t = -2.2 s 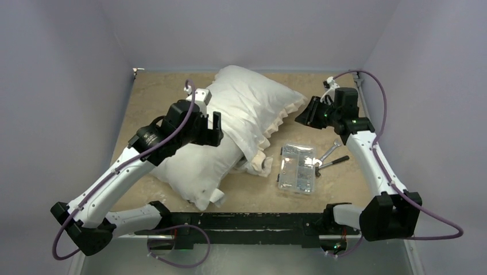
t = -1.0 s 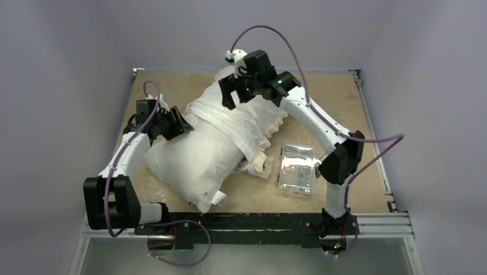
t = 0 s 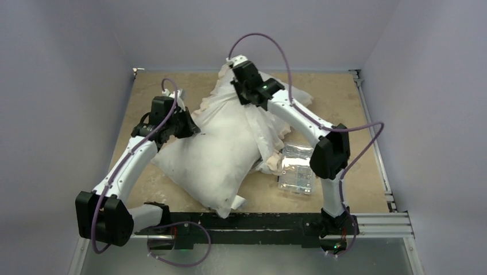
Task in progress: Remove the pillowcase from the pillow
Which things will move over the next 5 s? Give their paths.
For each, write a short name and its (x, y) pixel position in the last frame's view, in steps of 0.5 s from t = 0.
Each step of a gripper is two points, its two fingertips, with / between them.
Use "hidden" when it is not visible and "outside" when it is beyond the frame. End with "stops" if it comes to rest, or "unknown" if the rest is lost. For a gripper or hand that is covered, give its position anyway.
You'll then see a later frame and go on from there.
white pillow: (228, 142) (233, 130) (227, 124) (225, 122) (225, 123) (225, 124) (225, 124) (225, 122) (224, 114) (217, 116) (218, 136)
white ruffled pillowcase: (259, 112) (283, 111) (274, 113) (263, 112) (264, 113) (265, 113) (266, 113) (265, 112) (263, 108) (261, 119) (263, 127)
robot's left gripper: (198, 130)/(198, 130) (194, 112)/(194, 112) (186, 103)/(193, 102) (200, 107)/(219, 109) (209, 134)/(228, 141) (213, 144)/(227, 147) (223, 145)/(223, 145) (217, 139)/(217, 139) (192, 118)/(192, 118) (184, 101)/(185, 101) (191, 141)/(196, 141)
robot's right gripper: (246, 95)/(246, 95) (284, 83)/(284, 83) (274, 94)/(284, 95) (277, 113)/(294, 114) (269, 133)/(287, 133) (254, 143)/(271, 142) (239, 155)/(256, 154) (254, 147)/(254, 147) (286, 114)/(286, 114) (288, 97)/(288, 97) (279, 135)/(282, 135)

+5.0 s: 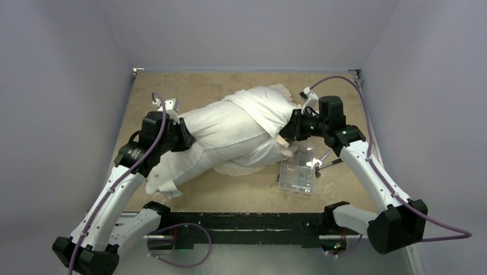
white pillow: (218, 135) (218, 141) (218, 143) (219, 145) (222, 150) (223, 152) (220, 148) (213, 117) (190, 131) stops
white ruffled pillowcase: (263, 127) (273, 130) (277, 131) (277, 132) (278, 135) (277, 136) (277, 125) (272, 99) (247, 114) stops
robot's left gripper: (191, 139)/(193, 138) (201, 124)/(219, 120) (201, 99)/(221, 99) (218, 123)/(229, 123) (223, 123)/(223, 123) (222, 121)/(222, 121) (217, 113)/(217, 113) (208, 95)/(208, 95) (187, 108)/(187, 108) (187, 97)/(204, 98) (197, 114)/(219, 120)
robot's right gripper: (279, 133)/(281, 132) (277, 134)/(294, 131) (281, 126)/(300, 123) (270, 104)/(289, 101) (238, 99)/(257, 92) (251, 101)/(253, 100) (277, 80)/(277, 80) (294, 61)/(294, 61) (317, 72)/(317, 72) (290, 95)/(301, 97) (266, 134)/(283, 135)

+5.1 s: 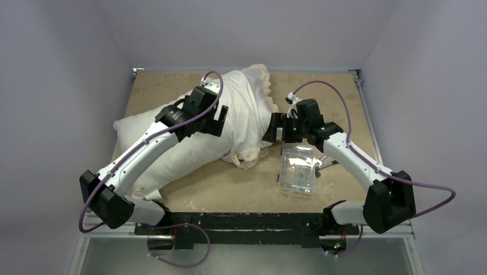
white pillow: (193, 131) (193, 131) (193, 131) (193, 131) (197, 126) (204, 122) (207, 134) (207, 134) (208, 135) (211, 138) (211, 142)
white ruffled pillowcase: (250, 113) (248, 113) (246, 112) (245, 113) (250, 102) (263, 101) (263, 116) (263, 117) (264, 117) (265, 119) (268, 124)
robot's left gripper: (195, 121)/(218, 128) (203, 138)/(225, 144) (213, 144)/(220, 145) (213, 140)/(213, 140) (200, 124)/(200, 124) (198, 118)/(198, 118) (207, 145)/(209, 145) (197, 107)/(217, 110) (205, 112)/(218, 112) (212, 116)/(212, 116) (213, 118)/(213, 118)
robot's right gripper: (264, 137)/(281, 138) (253, 145)/(269, 145) (243, 150)/(259, 150) (254, 146)/(254, 146) (279, 113)/(279, 113) (289, 102)/(289, 102) (290, 145)/(299, 147) (293, 131)/(313, 133) (292, 125)/(312, 128) (272, 101)/(293, 100) (228, 94)/(249, 86)

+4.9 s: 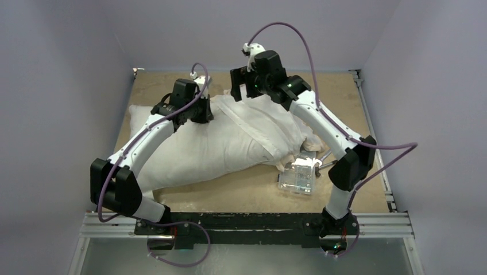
white pillow: (211, 142) (211, 145) (211, 147) (211, 147) (193, 143) (169, 129) (164, 116) (174, 125) (171, 131) stops
white ruffled pillowcase: (268, 125) (272, 124) (280, 124) (289, 124) (294, 122) (299, 110) (331, 90) (336, 104) (335, 116) stops
robot's left gripper: (213, 118)/(213, 118) (213, 120)/(213, 120) (210, 122)/(210, 122) (208, 124)/(208, 124) (191, 126)/(191, 126) (172, 111)/(172, 111) (171, 83)/(171, 83) (177, 94)/(177, 94) (175, 105)/(178, 103) (150, 98)/(172, 90) (104, 136)/(127, 119)
robot's right gripper: (233, 92)/(254, 85) (239, 106)/(244, 103) (266, 92)/(266, 92) (282, 95)/(282, 95) (315, 91)/(315, 91) (328, 66)/(328, 66) (359, 24)/(359, 24) (338, 47)/(338, 47) (309, 113)/(312, 115) (326, 83)/(349, 93) (345, 119)/(370, 131)

